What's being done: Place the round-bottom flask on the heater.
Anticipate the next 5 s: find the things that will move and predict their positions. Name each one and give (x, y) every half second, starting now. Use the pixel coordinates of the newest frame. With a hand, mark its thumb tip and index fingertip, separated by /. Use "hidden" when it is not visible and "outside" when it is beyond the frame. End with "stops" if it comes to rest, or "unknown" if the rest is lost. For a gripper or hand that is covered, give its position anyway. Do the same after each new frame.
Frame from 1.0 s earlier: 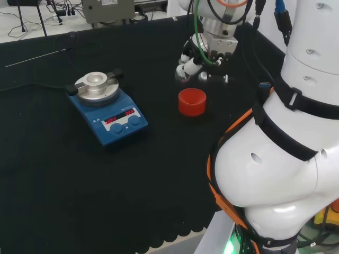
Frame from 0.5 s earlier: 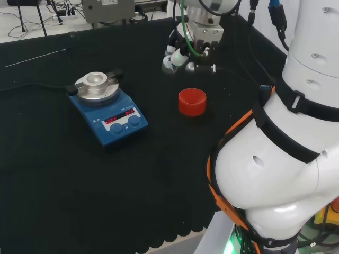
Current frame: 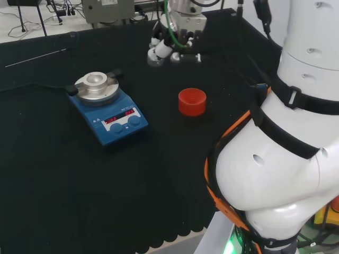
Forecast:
round-bottom glass flask: (155, 57) (134, 57) (115, 59) (103, 62) (97, 65) (92, 68) (91, 71) (93, 73) stops
robot hand: (159, 53)/(154, 45) (138, 52)/(132, 45) (119, 52)/(112, 47) (106, 56)/(99, 51) (102, 58)/(94, 54) (96, 61)/(87, 56) (95, 64)/(87, 60) (97, 65)/(88, 61) (97, 66)/(89, 60) (98, 65)/(91, 56) (98, 65)/(92, 52)

